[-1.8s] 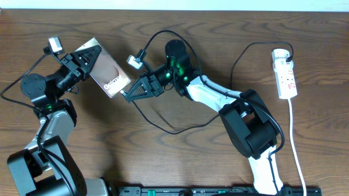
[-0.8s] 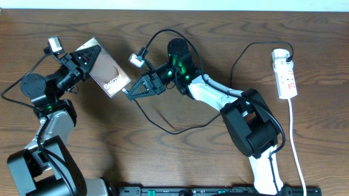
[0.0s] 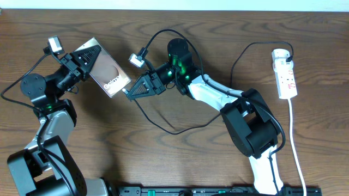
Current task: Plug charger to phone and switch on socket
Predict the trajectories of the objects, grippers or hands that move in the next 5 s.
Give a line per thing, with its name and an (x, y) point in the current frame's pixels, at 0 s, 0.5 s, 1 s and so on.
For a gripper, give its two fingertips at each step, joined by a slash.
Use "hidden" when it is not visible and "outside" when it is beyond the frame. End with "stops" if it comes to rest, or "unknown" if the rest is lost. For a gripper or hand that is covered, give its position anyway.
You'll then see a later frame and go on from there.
robot's right gripper: (129, 97)/(129, 97) (129, 97)/(129, 97) (129, 97)/(129, 97) (129, 97)/(129, 97) (129, 97)/(129, 97) (129, 96)/(129, 96) (129, 96)/(129, 96) (129, 95)/(129, 95) (132, 86)/(132, 86) (131, 85)/(131, 85) (128, 89)/(128, 89)

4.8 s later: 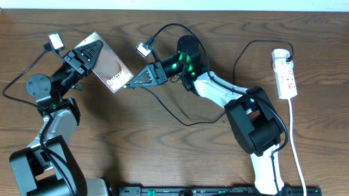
Galaxy smartphone: (105, 62) (93, 64) (87, 65) (86, 67) (87, 68) (87, 69) (88, 69) (88, 70) (88, 70) (88, 70) (91, 70)
black charger cable: (224, 113) (220, 117) (222, 121) (236, 117) (249, 122) (251, 123) (249, 124) (248, 125) (247, 125) (243, 122) (233, 120)
robot's left gripper: (101, 43)/(101, 42) (88, 44)/(88, 43) (80, 47)/(79, 47) (81, 48)/(81, 48) (82, 49)/(82, 48) (82, 49)/(82, 49) (82, 49)/(82, 49) (84, 50)/(84, 50) (84, 50)/(84, 50) (84, 50)/(84, 50) (90, 50)/(90, 50)
robot's right gripper: (131, 85)/(131, 85) (125, 95)/(125, 95) (131, 103)/(131, 103) (152, 101)/(152, 101) (202, 92)/(202, 92) (207, 92)/(207, 92) (206, 93)/(206, 93) (205, 103)/(208, 103) (205, 103)/(205, 103) (164, 108)/(164, 108) (144, 109)/(144, 109)

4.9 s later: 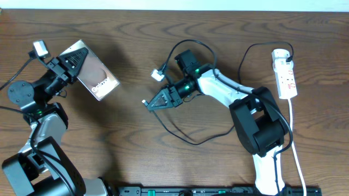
Galaxy smartphone: (90, 70) (94, 69) (97, 69) (99, 68) (99, 68) (99, 66) (100, 65) (100, 64) (94, 66) (94, 77) (97, 94)
black charger cable: (236, 121) (221, 116) (215, 115) (215, 115) (217, 114) (217, 113) (216, 113) (215, 113) (213, 112) (214, 113) (218, 116)
robot's left gripper: (86, 50)/(86, 50) (93, 50)/(93, 50) (92, 49)/(92, 49) (97, 49)/(97, 48) (96, 48)/(96, 48) (96, 47)/(96, 46) (97, 45)/(97, 45) (96, 44)/(96, 44) (100, 47)/(100, 47) (79, 55)/(79, 54) (91, 83)/(91, 82)
robot's right gripper: (148, 108)/(148, 108) (131, 102)/(131, 102) (124, 105)/(124, 105) (123, 102)/(123, 102) (127, 98)/(127, 98) (125, 96)/(125, 96) (125, 95)/(125, 95) (124, 94)/(124, 94) (122, 89)/(124, 87) (147, 72)/(155, 76) (163, 76)/(179, 78)

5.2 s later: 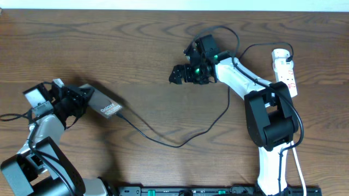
Galaxy smartphone: (99, 101) (104, 110) (109, 118) (109, 118) (113, 116) (116, 114) stops
black charger cable: (219, 118) (223, 121) (228, 123) (229, 124) (232, 125) stops
robot's left gripper: (92, 90)/(93, 89) (102, 101)/(102, 100) (101, 110)/(102, 109) (101, 113)/(102, 110) (99, 115)/(104, 106) (97, 114)/(105, 99) (83, 83)/(98, 70) (79, 80)/(97, 69) stops
robot's right gripper: (170, 79)/(189, 80) (171, 78)/(192, 76) (171, 78)/(192, 76) (171, 78)/(192, 76) (171, 79)/(192, 76) (171, 79)/(192, 76) (172, 79)/(193, 76) (244, 40)/(274, 44) (302, 58)/(331, 65) (276, 73)/(297, 77) (275, 68)/(295, 71)

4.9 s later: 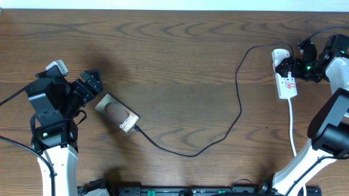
robot's left gripper: (80, 81)/(98, 70) (81, 82)/(99, 71) (81, 83)/(99, 71) (81, 83)/(99, 71) (81, 82)/(99, 71) (81, 82)/(99, 71) (81, 82)/(99, 71) (81, 82)/(99, 71) (81, 82)/(99, 71) (86, 87)/(109, 79) (79, 106)/(102, 99)
robot's right gripper: (276, 69)/(297, 72) (270, 66)/(291, 69) (270, 65)/(291, 70) (269, 66)/(288, 70) (269, 68)/(287, 73) (269, 66)/(289, 74) (296, 56)/(322, 68) (298, 56)/(324, 70) stops

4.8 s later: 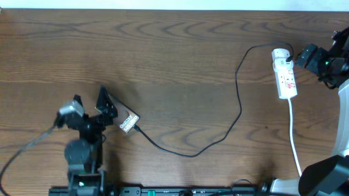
robot's left gripper: (80, 95)/(103, 88) (82, 117)/(103, 108) stops
robot's right gripper: (298, 56)/(324, 70) (298, 56)/(324, 71) (298, 56)/(324, 71) (298, 56)/(324, 71) (290, 42)/(318, 53) (263, 79)/(293, 82) (255, 110)/(283, 113) stops

